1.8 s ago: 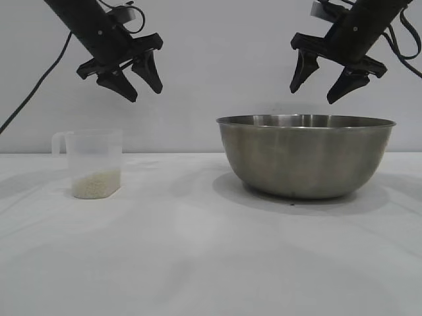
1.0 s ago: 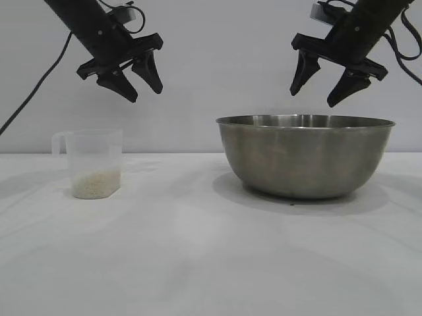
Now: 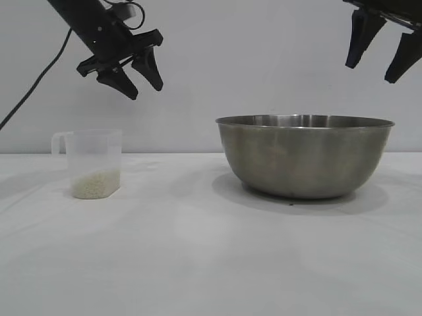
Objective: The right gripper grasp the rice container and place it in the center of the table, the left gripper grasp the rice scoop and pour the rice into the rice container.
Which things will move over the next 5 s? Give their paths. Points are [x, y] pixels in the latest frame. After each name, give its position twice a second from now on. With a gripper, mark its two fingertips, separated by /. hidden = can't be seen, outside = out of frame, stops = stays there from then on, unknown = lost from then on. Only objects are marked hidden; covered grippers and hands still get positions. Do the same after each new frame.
stainless steel bowl: [306, 156] [306, 156] [302, 156] [294, 159] [280, 161] [271, 161] stops
left gripper: [134, 99]/[160, 90] [135, 99]/[160, 90] [135, 99]/[160, 90] [135, 99]/[160, 90] [135, 99]/[160, 91] [135, 100]/[160, 91] [135, 100]/[161, 91] [135, 100]/[161, 91] [135, 98]/[161, 88] [136, 90]/[161, 81] [136, 89]/[161, 79]
right gripper: [350, 67]/[390, 82] [351, 111]/[395, 127] [363, 135]/[385, 143] [362, 147]/[372, 151] [347, 149]/[356, 152] [329, 142]/[357, 149] [320, 68]/[363, 79] outside outside outside outside

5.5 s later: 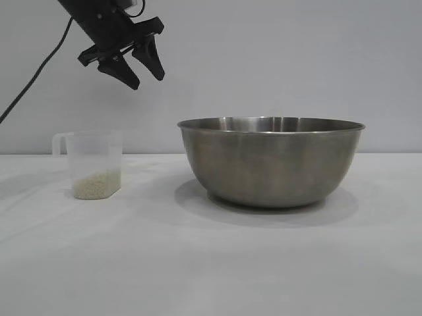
left gripper: [136, 89]/[161, 80] [127, 47]/[152, 40] [134, 11]/[157, 4] [158, 13]/[178, 1] outside outside [116, 38]/[135, 37] [97, 54]/[117, 54] [66, 69]/[90, 68] [22, 90]/[56, 89] [18, 127]/[45, 134]

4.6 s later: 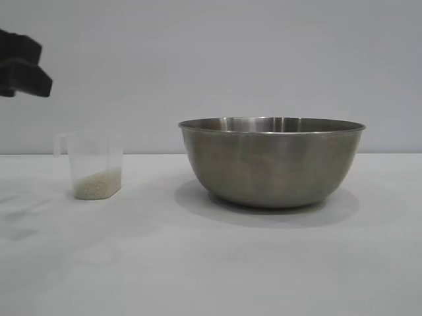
clear plastic measuring cup: [92, 164] [92, 164] [92, 164] [92, 164] [95, 164] [99, 164] [104, 147] [109, 104] [175, 56] [222, 57] [240, 73]
left gripper: [12, 95]/[49, 93] [20, 135]/[45, 145] [26, 160]/[44, 177] [45, 164]/[63, 177] [63, 165]/[77, 172] [80, 158]/[90, 162] [93, 134]/[101, 136] [100, 86]/[108, 87] [161, 47]/[167, 50] [210, 35]/[216, 34] [250, 48]/[255, 49]

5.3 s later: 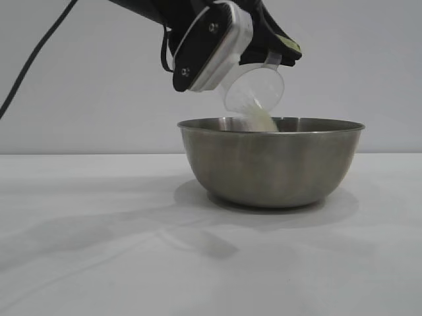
clear plastic measuring cup: [251, 84] [238, 25] [169, 34] [104, 89] [79, 131] [68, 159] [83, 166] [88, 167] stops
left gripper: [275, 58]/[280, 59] outside [146, 20]/[152, 21] [112, 70]/[119, 72] [86, 113]/[93, 116] [71, 140]/[78, 143] [61, 147]/[77, 150] [33, 152]/[50, 166] outside outside outside

